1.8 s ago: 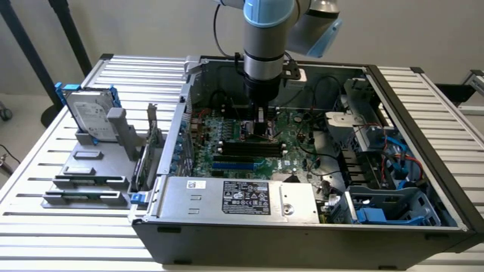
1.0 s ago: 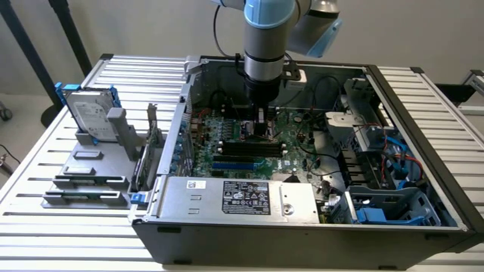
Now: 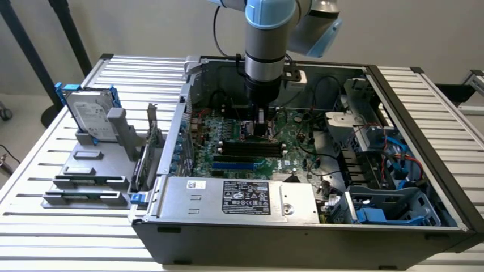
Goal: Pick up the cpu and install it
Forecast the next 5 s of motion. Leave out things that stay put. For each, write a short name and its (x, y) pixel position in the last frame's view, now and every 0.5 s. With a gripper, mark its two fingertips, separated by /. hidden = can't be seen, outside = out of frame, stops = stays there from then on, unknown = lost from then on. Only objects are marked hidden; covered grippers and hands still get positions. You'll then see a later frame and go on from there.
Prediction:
gripper: (258, 140)/(257, 126) (258, 140)/(257, 126) (258, 141)/(257, 125) (258, 141)/(257, 125) (258, 139)/(258, 124) (259, 137)/(258, 122) (258, 135)/(257, 119) (256, 131)/(255, 119) (251, 128)/(251, 121) (244, 124)/(244, 124) (239, 123)/(239, 123)

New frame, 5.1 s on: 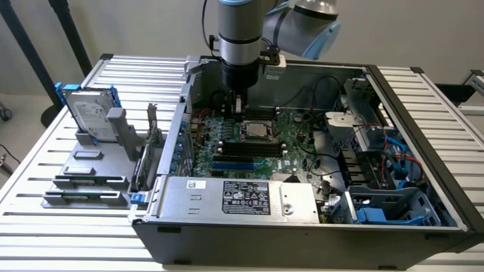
gripper: (239, 123)/(239, 122) (239, 123)/(239, 122) (239, 123)/(239, 122) (239, 123)/(239, 122) (241, 121)/(241, 121) (248, 117)/(248, 117) (257, 112)/(257, 112) (267, 107)/(267, 107) (277, 104)/(277, 104) (287, 104)/(286, 104) (296, 105)/(296, 105)

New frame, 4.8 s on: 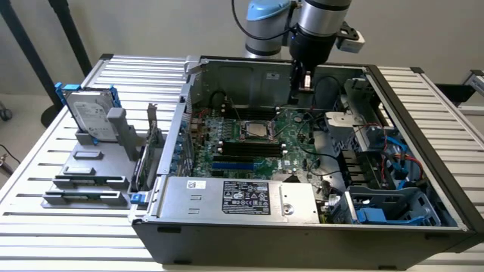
metal CPU socket lever: (281, 131) (281, 131) (281, 131) (281, 131) (281, 131) (281, 131) (279, 130) (276, 128) (274, 126) (271, 124) (270, 124)
gripper: (293, 104)/(293, 104) (297, 107)/(297, 107) (297, 110)/(297, 110) (297, 113)/(297, 113) (297, 116)/(297, 116) (296, 119)/(296, 119) (293, 119)/(293, 119) (289, 118)/(289, 118) (285, 118)/(285, 118) (281, 118)/(281, 117) (277, 117)/(277, 117)

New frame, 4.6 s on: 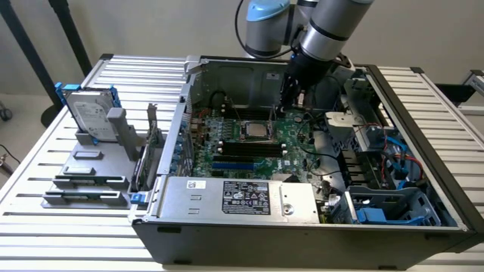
metal CPU socket lever: (271, 124) (269, 124) (268, 124) (267, 124) (265, 125) (263, 126) (260, 128) (258, 130) (256, 132) stops
gripper: (280, 118)/(280, 117) (276, 117)/(276, 117) (272, 116)/(272, 116) (269, 116)/(269, 116) (265, 117)/(265, 117) (257, 118)/(257, 118) (248, 120)/(248, 120) (246, 123)/(246, 123) (244, 126)/(244, 126) stops

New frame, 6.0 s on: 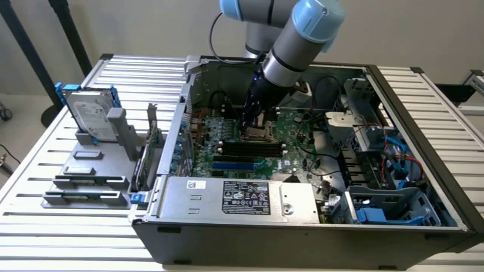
gripper: (242, 131)/(242, 130) (243, 130)/(243, 130) (243, 127)/(243, 127) (240, 125)/(240, 124) (232, 124)/(232, 124) (224, 122)/(224, 121) (219, 117)/(219, 117) (217, 115)/(217, 114) (218, 114)/(218, 113) (219, 112)/(219, 112) (221, 111)/(221, 111)

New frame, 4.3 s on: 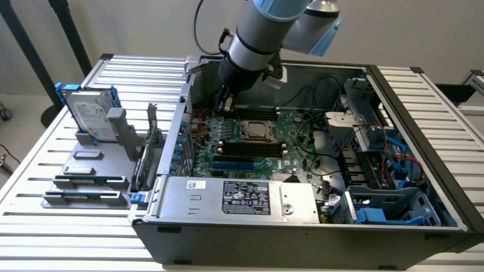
gripper: (218, 113)/(219, 113) (220, 112)/(220, 112) (222, 110)/(222, 110) (223, 109)/(223, 109) (223, 108)/(223, 108) (223, 106)/(223, 106) (223, 106)/(223, 106) (223, 105)/(223, 105) (224, 105)/(224, 104) stops

